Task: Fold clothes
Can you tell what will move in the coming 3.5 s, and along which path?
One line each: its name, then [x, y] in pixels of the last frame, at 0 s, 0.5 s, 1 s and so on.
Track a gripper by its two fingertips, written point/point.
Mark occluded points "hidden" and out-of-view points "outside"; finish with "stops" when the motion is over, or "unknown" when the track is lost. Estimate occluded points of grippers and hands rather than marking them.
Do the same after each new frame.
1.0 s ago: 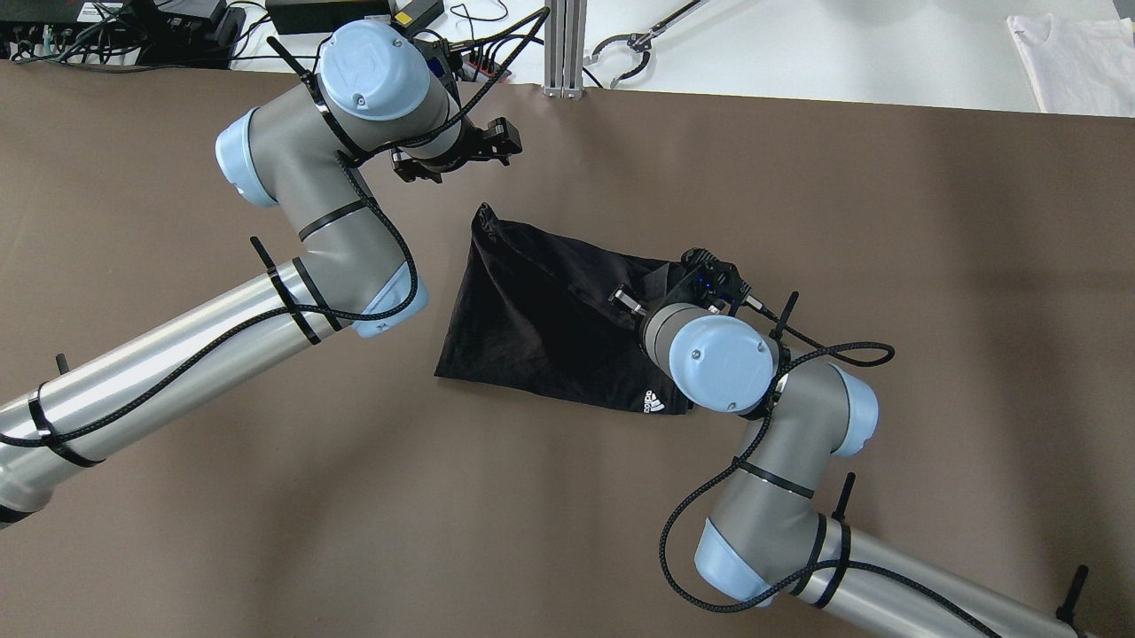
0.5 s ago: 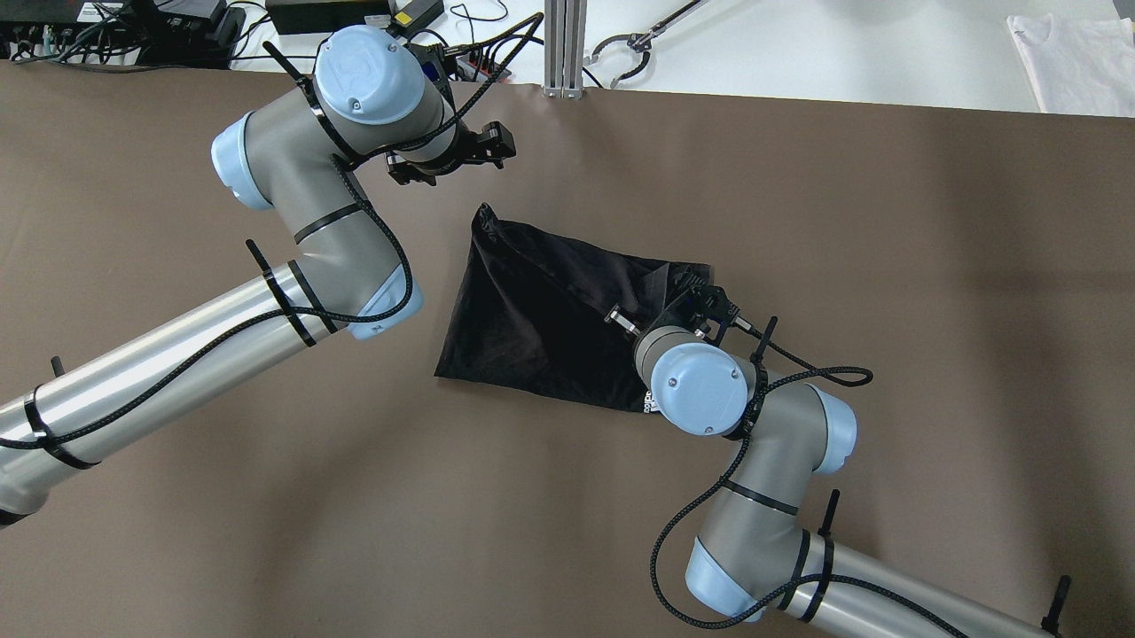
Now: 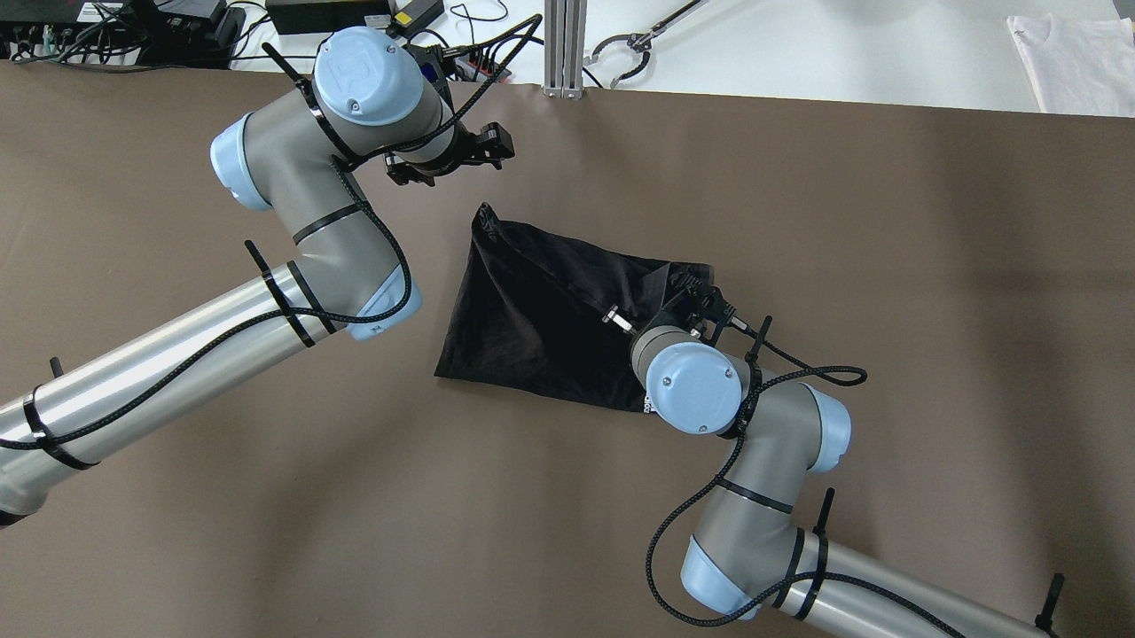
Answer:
black shorts with white logo: [571, 319] [575, 313] [579, 306] stops
robot's left gripper: [436, 179]/[497, 164] [436, 180]/[497, 166] [432, 182]/[493, 168] [429, 180]/[490, 165] [321, 156]/[384, 153] [80, 110]/[152, 127] outside outside
robot's right gripper: [638, 324]/[642, 327] [680, 278]/[682, 279] [685, 237]/[693, 242] [692, 191]/[741, 212] [781, 206]/[841, 208] [989, 209]/[1057, 185] outside outside

